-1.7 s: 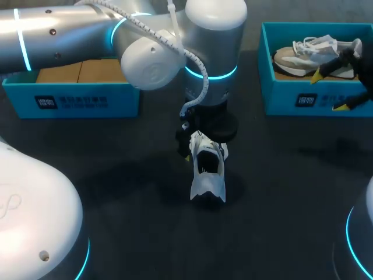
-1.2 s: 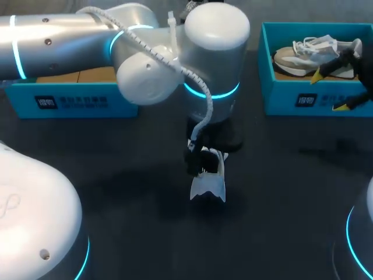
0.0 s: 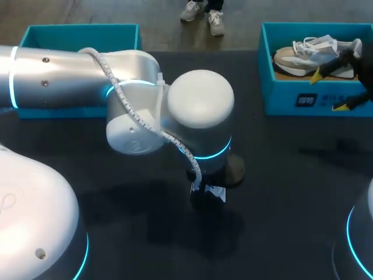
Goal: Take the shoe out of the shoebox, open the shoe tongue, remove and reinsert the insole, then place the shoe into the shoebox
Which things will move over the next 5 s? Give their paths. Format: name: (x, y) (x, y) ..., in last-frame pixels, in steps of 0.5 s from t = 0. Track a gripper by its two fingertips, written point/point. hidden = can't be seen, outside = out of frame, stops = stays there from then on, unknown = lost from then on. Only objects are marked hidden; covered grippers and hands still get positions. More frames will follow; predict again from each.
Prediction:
white sneaker with black N logo: (207, 156) (207, 156) (207, 156) (208, 152) (205, 142) (200, 126) (196, 113) (186, 108) (176, 104) (136, 87) (91, 73)
robot's left gripper: (207, 173)/(202, 204) (206, 174)/(202, 204) (209, 185)/(208, 201) (209, 193)/(209, 197) (207, 185)/(207, 190) (201, 169)/(201, 174) (198, 158)/(198, 162) (199, 157)/(199, 161) (180, 150)/(179, 154) (129, 123)/(129, 127) (82, 111)/(81, 114)

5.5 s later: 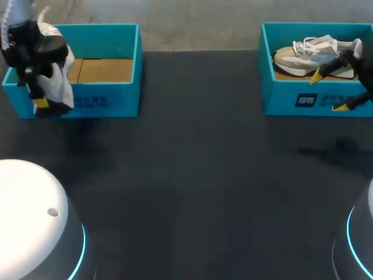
white sneaker with black N logo: (52, 68) (42, 58) (32, 48) (30, 42) (33, 37) (35, 33) (42, 29) (44, 30) (46, 34) (49, 46) (50, 50)
robot's left gripper: (45, 102)/(44, 105) (24, 87)/(23, 90) (22, 74)/(21, 77) (24, 73)/(23, 75) (15, 67)/(15, 70) (16, 57)/(15, 59) (11, 50)/(8, 51) (9, 51)/(5, 53) outside outside outside

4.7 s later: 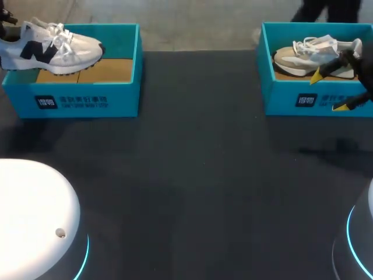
white sneaker with black N logo: (50, 50) (50, 50) (52, 49) (64, 48) (74, 55) (77, 61) (78, 63) (78, 68) (78, 74) (79, 78) (80, 83)
robot's left gripper: outside outside outside (13, 42)/(9, 41) (26, 51)/(22, 50) (32, 58)/(28, 57) (31, 58)/(27, 58) (31, 65)/(27, 64) (31, 70)/(27, 69) (32, 76)/(28, 75) (33, 82)/(29, 81)

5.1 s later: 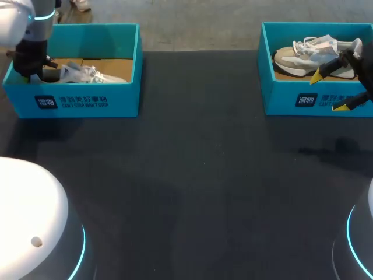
robot's left gripper: (34, 83)/(30, 82) (37, 86)/(29, 83) (44, 81)/(22, 76) (44, 66)/(15, 61) (41, 54)/(10, 52) stops
robot's right gripper: (311, 84)/(331, 107) (311, 84)/(331, 107) (311, 84)/(331, 107) (311, 84)/(331, 107) (311, 84)/(331, 107) (311, 84)/(331, 107) (322, 75)/(344, 94) (332, 61)/(360, 71) (334, 55)/(365, 60) (336, 54)/(367, 58) (345, 46)/outside

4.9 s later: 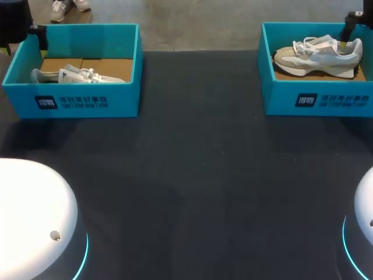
beige and white sneaker: (318, 57) (318, 57) (318, 57) (318, 57) (318, 57) (318, 57) (318, 57) (320, 53) (321, 49) (322, 41) (323, 28)
robot's right gripper: (345, 47)/outside (347, 40)/outside (347, 36)/outside (348, 39)/(372, 43) (351, 46)/(368, 48) (349, 53)/(365, 54) (348, 59)/(362, 60) (354, 59)/(360, 59) (357, 57)/(361, 58) (361, 41)/(365, 42) (364, 27)/(368, 27)

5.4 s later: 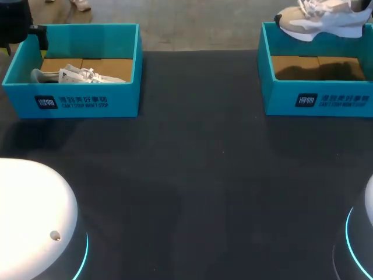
beige and white sneaker: (323, 17) (324, 13) (324, 11) (322, 12) (311, 20) (291, 40) (264, 69) (242, 100) (230, 121) (224, 132) (220, 141)
robot's right gripper: (368, 15)/(372, 15) (371, 5)/outside (371, 5)/outside (370, 6)/outside (360, 13)/(365, 13) (344, 31)/(349, 31) (318, 57)/(323, 57) (295, 90)/(300, 90) (287, 112)/(293, 111) (283, 115)/(288, 114) (279, 121)/(284, 121)

